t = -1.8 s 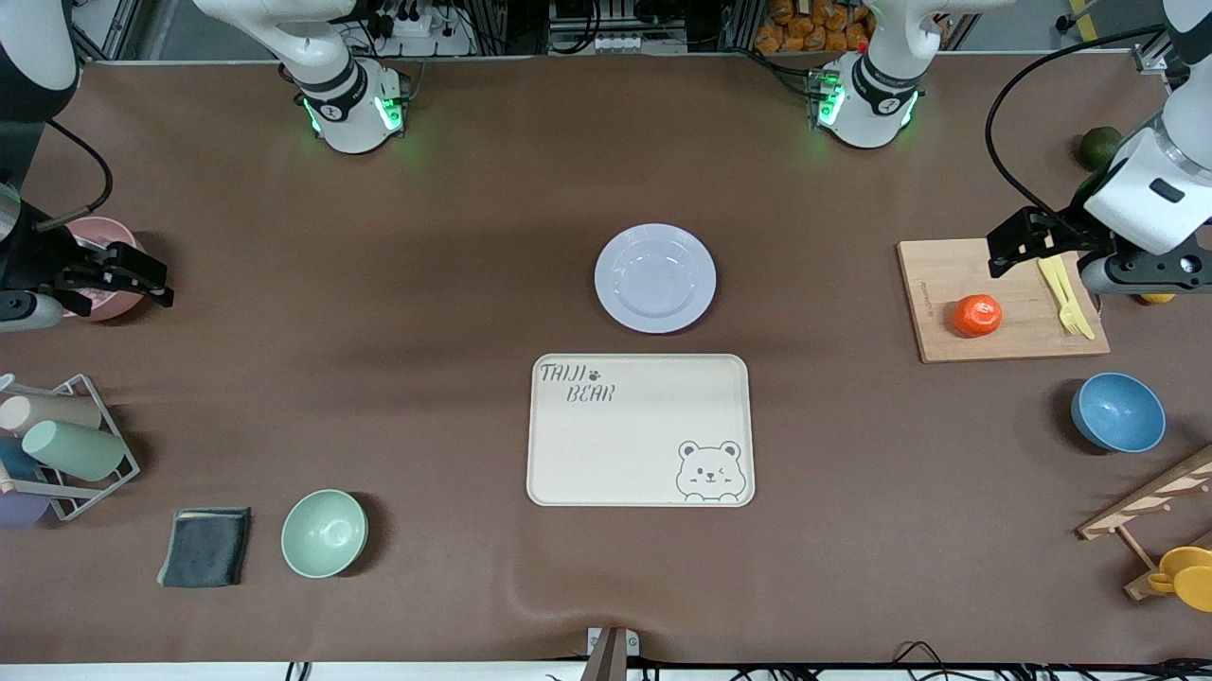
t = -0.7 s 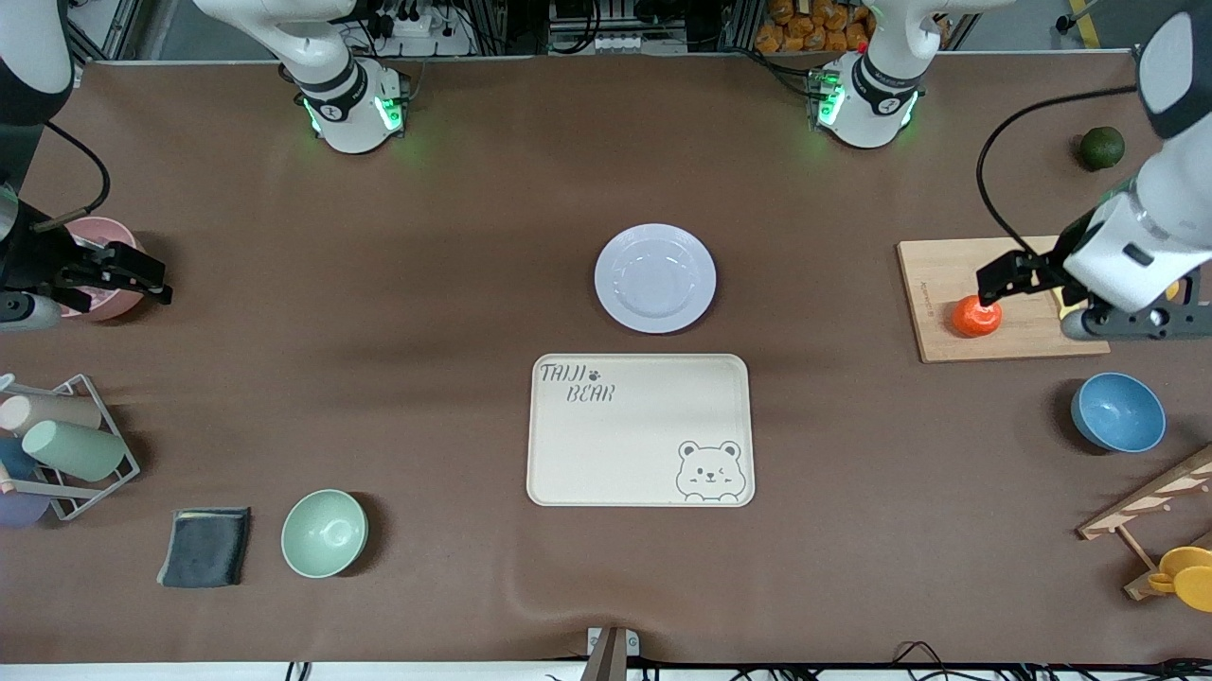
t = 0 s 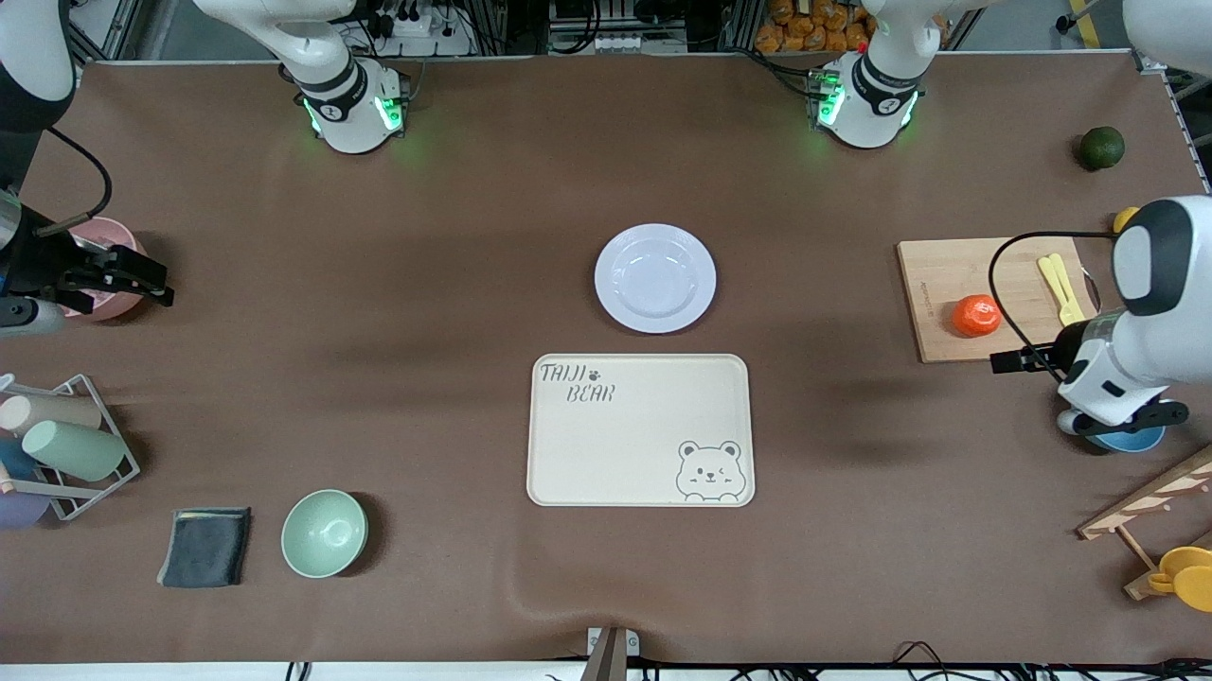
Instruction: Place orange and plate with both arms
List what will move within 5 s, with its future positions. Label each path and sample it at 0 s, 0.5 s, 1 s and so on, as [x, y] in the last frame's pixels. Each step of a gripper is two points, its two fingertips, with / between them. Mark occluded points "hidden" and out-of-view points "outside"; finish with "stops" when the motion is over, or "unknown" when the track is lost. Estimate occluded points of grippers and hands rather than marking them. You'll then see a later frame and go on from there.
orange: [975, 316] [975, 316] [975, 316] [975, 316] [975, 314] [975, 312] [970, 320] [964, 328] [909, 330] [828, 314] [723, 284]
robot's left gripper: [998, 363]/[1060, 353] [973, 336]/[1029, 326] [958, 309]/[1012, 303] [952, 311]/[1004, 306] [958, 317]/[1009, 315] [957, 318]/[996, 317] [964, 322]/[1003, 321] [949, 332]/[990, 333] [898, 338]/[939, 337] [805, 316]/[845, 312] [711, 289]/[750, 283]
robot's right gripper: [94, 306]/[167, 299] [106, 301]/[177, 294] [123, 301]/[191, 293] [150, 305]/[211, 296] [189, 315]/[242, 306] [247, 328]/[288, 320] [290, 336]/[324, 330] [332, 342]/[355, 341] [359, 347]/[381, 348] [370, 350]/[391, 353] [417, 348]/[433, 350]

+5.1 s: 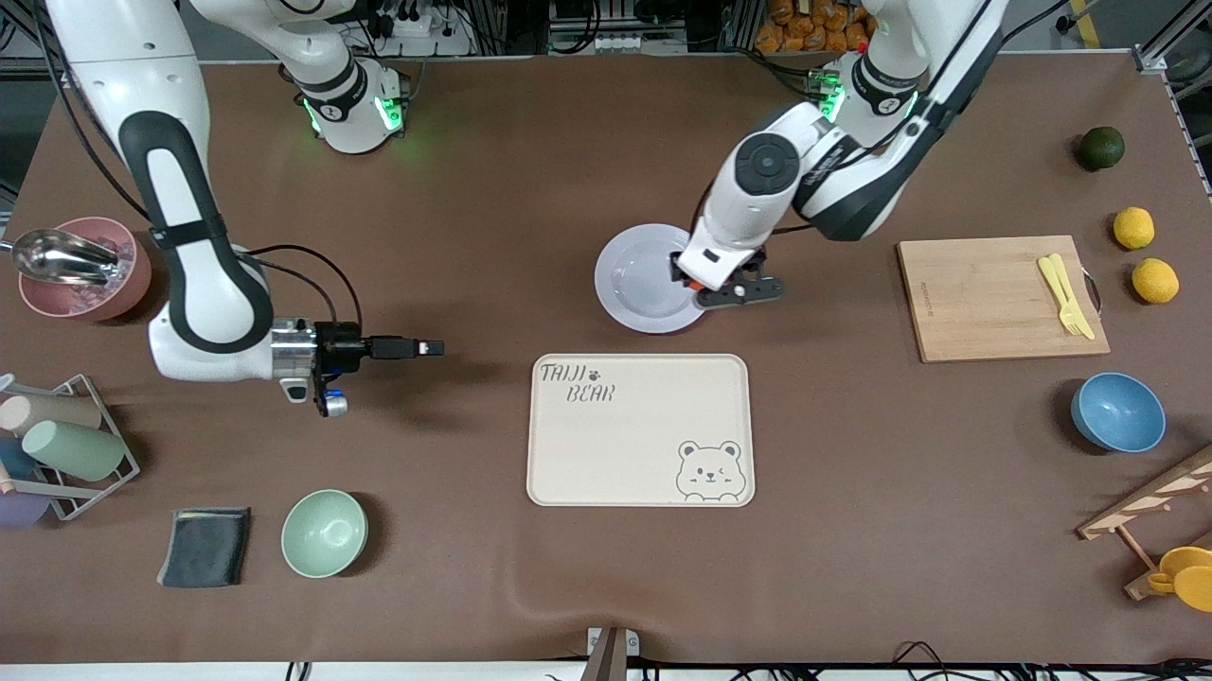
orange: [697, 276] hidden hidden [650, 295] [650, 294] [644, 289] [641, 288] [640, 288] [649, 290] [662, 295] [676, 310]
pale lavender plate: [655, 278] [655, 278] [655, 278] [655, 278] [655, 278] [655, 278] [655, 278] [655, 278] [660, 278] [668, 278] [680, 291]
robot's left gripper: [688, 281]/[727, 276] [653, 276]/[690, 271] [629, 296]/[665, 289] [623, 299]/[657, 290] [625, 298]/[668, 287] [637, 324]/[686, 309] [705, 363]/[760, 343] [828, 348]/[892, 335] [919, 295]/[991, 295] [1002, 243]/[1081, 249] [1002, 240]/[1080, 248]
robot's right gripper: [427, 345]/[442, 347] [484, 338]/[499, 334] [529, 332]/[545, 327] [547, 324]/[565, 317] [546, 324]/[564, 317] [553, 322]/[569, 314] [571, 306]/[585, 299] [590, 293]/[601, 287] [600, 287]/[609, 281] [613, 284]/[614, 283] [626, 288]/[627, 287]

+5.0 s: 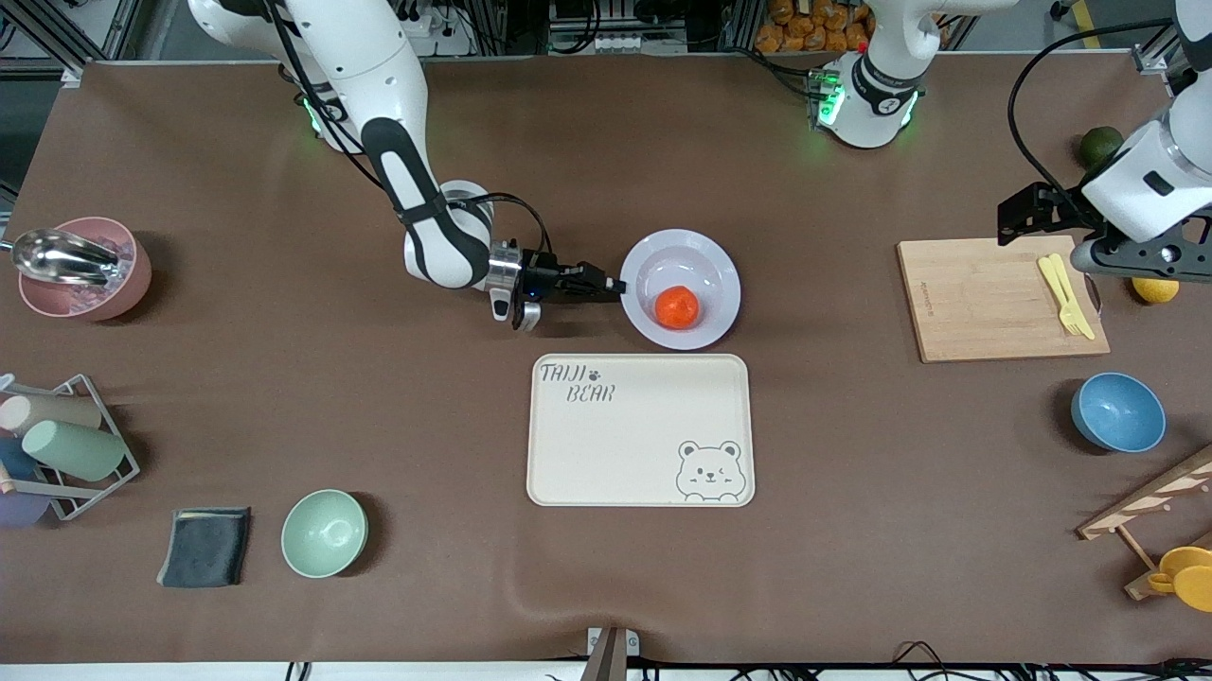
orange: [676, 308] [671, 333] [644, 402] [638, 423] stops
pale lavender plate: [680, 289] [682, 316] [657, 387] [652, 408] [640, 407] stops
robot's left gripper: [1003, 240]/[1081, 248] [996, 244]/[1072, 249] [989, 246]/[1065, 250] [994, 257]/[1071, 261] [994, 266]/[1073, 271] stops
robot's right gripper: [625, 287]/[626, 287] [622, 308]/[623, 307] [597, 372]/[597, 371] [594, 395]/[595, 395] [578, 397]/[587, 399] [559, 394]/[573, 403] [453, 404]/[476, 413] [333, 400]/[370, 406] [193, 387]/[244, 381] [107, 306]/[170, 295] [122, 288]/[186, 277]

